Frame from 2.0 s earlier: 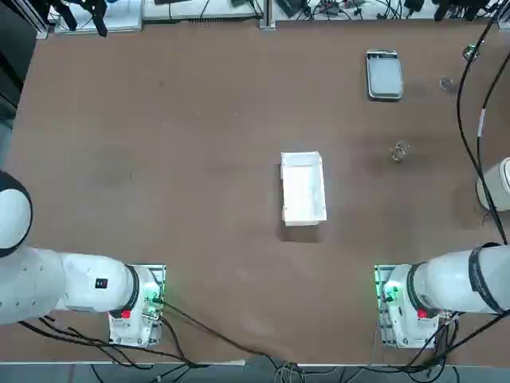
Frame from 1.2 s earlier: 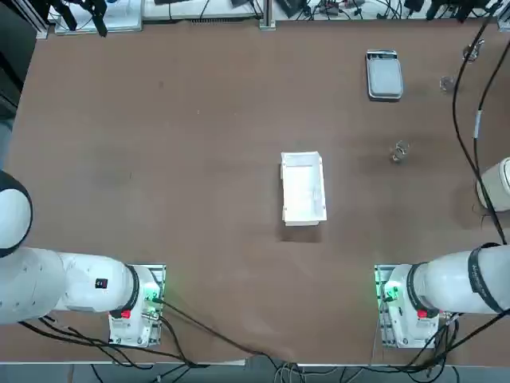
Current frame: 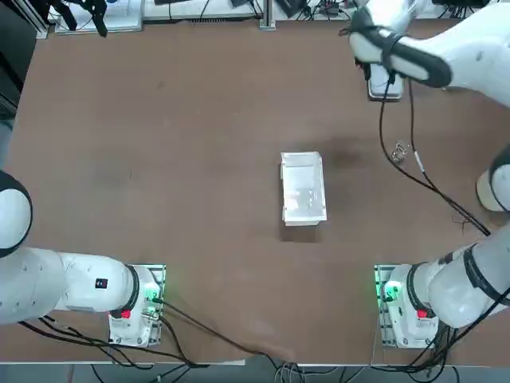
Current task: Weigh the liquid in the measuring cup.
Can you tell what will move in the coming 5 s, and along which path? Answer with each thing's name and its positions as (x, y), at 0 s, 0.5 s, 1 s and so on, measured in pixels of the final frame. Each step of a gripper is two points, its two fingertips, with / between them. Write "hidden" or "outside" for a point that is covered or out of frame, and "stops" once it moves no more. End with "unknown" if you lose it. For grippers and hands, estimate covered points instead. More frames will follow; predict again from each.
right gripper: (367, 79)/(395, 72) (371, 95)/(397, 83) (374, 101)/(398, 87) (375, 105)/(398, 89) (376, 109)/(398, 93) (379, 112)/(398, 95) (381, 120)/(399, 103) (383, 130)/(400, 112) (386, 139)/(402, 121) (388, 148)/(404, 130) (391, 154)/(405, 136)

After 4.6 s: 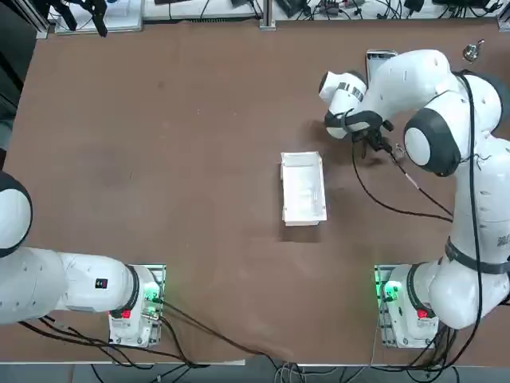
right gripper: (389, 151)/(404, 132) (392, 156)/(406, 137) (395, 161)/(408, 142) (397, 165)/(409, 146) (399, 166)/(410, 148) (401, 165)/(410, 148) (403, 162)/(408, 149) (404, 141)/(409, 130) (404, 116)/(410, 105) (401, 97)/(408, 87) (393, 86)/(402, 77)

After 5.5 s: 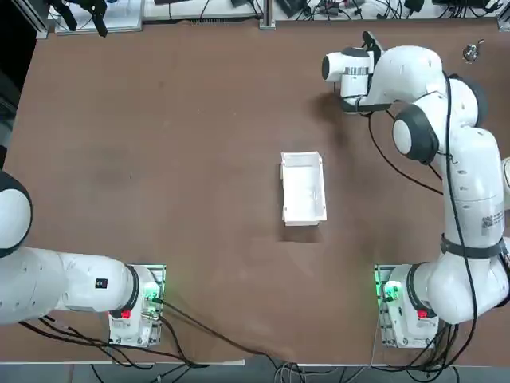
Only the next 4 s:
right gripper: (386, 75)/(395, 67) (383, 76)/(395, 65) (372, 72)/(398, 58) (383, 55)/(410, 46) (393, 39)/(422, 34) (411, 27)/(441, 24) (435, 21)/(467, 19) (456, 22)/(490, 19) (465, 27)/(497, 26)

